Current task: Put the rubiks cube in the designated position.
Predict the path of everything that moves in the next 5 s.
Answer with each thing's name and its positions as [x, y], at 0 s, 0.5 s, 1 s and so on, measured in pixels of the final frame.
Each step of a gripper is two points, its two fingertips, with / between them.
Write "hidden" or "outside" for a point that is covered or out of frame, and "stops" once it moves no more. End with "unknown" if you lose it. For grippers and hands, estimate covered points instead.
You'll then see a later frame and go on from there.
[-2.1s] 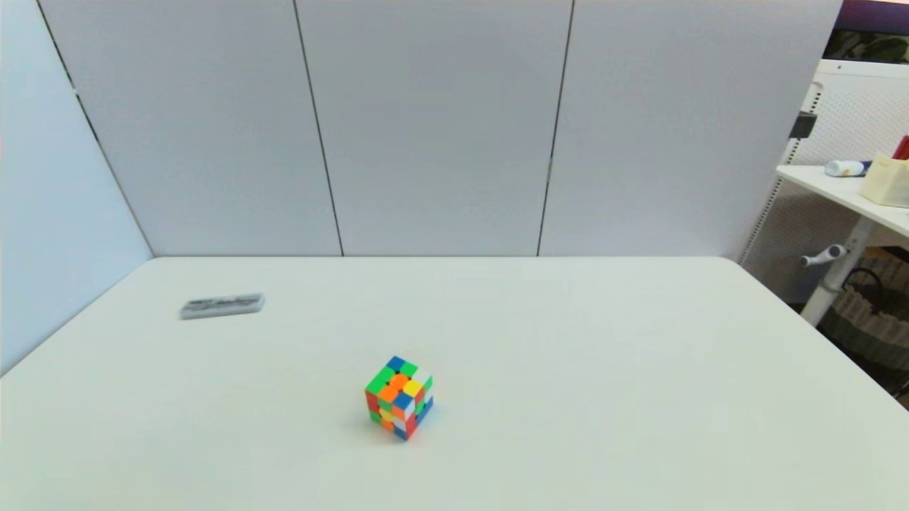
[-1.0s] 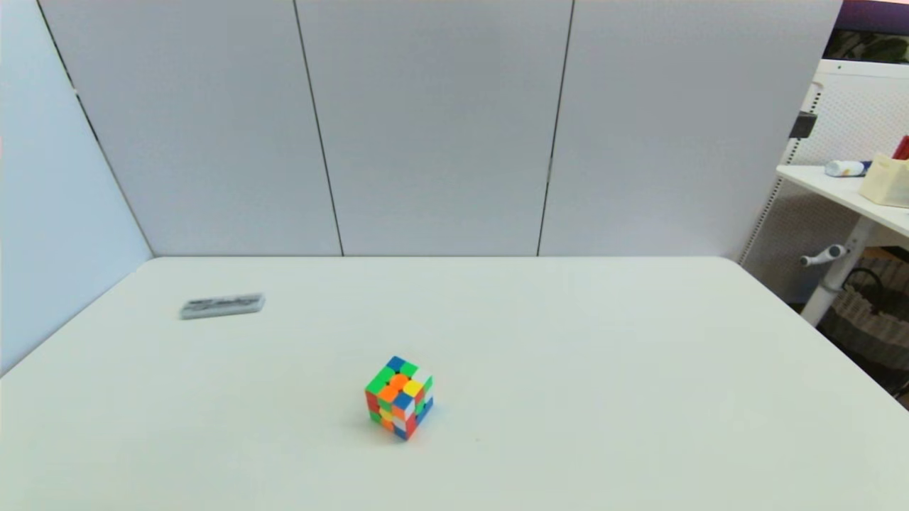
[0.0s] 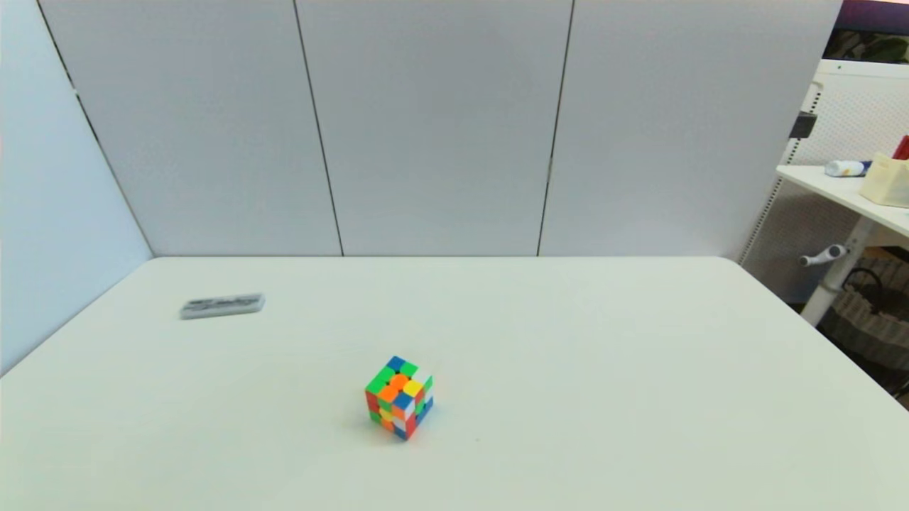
robot's left gripper: outside outside/[42, 482] [20, 223]/[137, 257] [239, 228]/[322, 257] [302, 307]/[377, 349] [341, 345]/[420, 381] [357, 363]/[433, 401] [363, 374]/[434, 413] [370, 376]/[439, 413] stops

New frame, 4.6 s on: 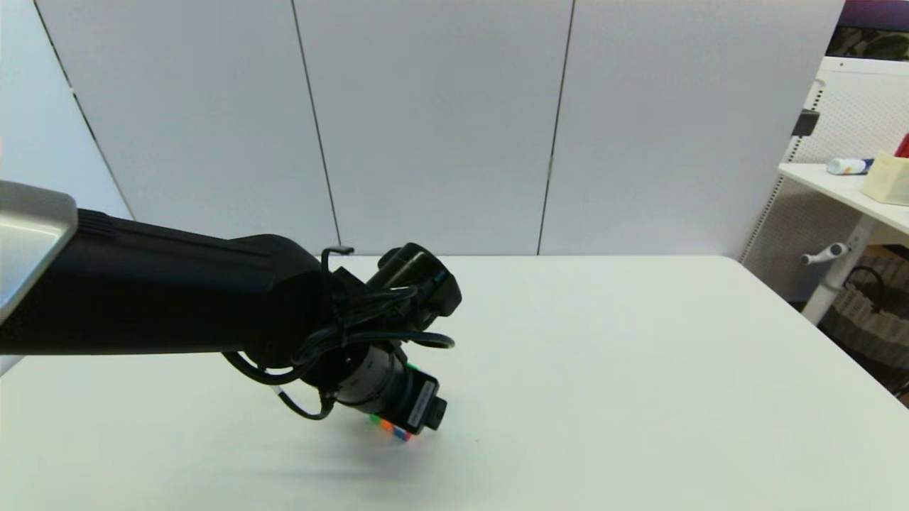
multicolored Rubik's cube: [399, 397] [399, 397] [372, 359] [343, 318] [274, 276] [189, 258] [195, 293] [217, 319] stops
robot's left gripper: [370, 380]/[438, 416] [369, 380]/[436, 416] [383, 388]/[421, 409] [382, 338]/[423, 354] [244, 261]/[289, 273] [166, 262]/[212, 267] [182, 305]/[223, 308] [202, 323]/[240, 326] [202, 328]/[248, 331] [165, 262]/[230, 268] [28, 133]/[135, 145]

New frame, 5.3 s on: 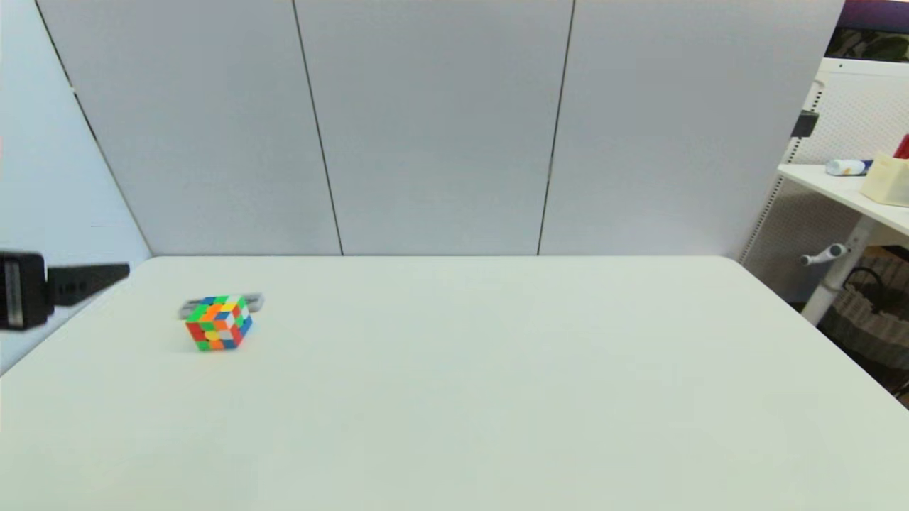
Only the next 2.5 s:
robot's left gripper: [3, 256]/[119, 267] outside/[80, 490] outside outside stops

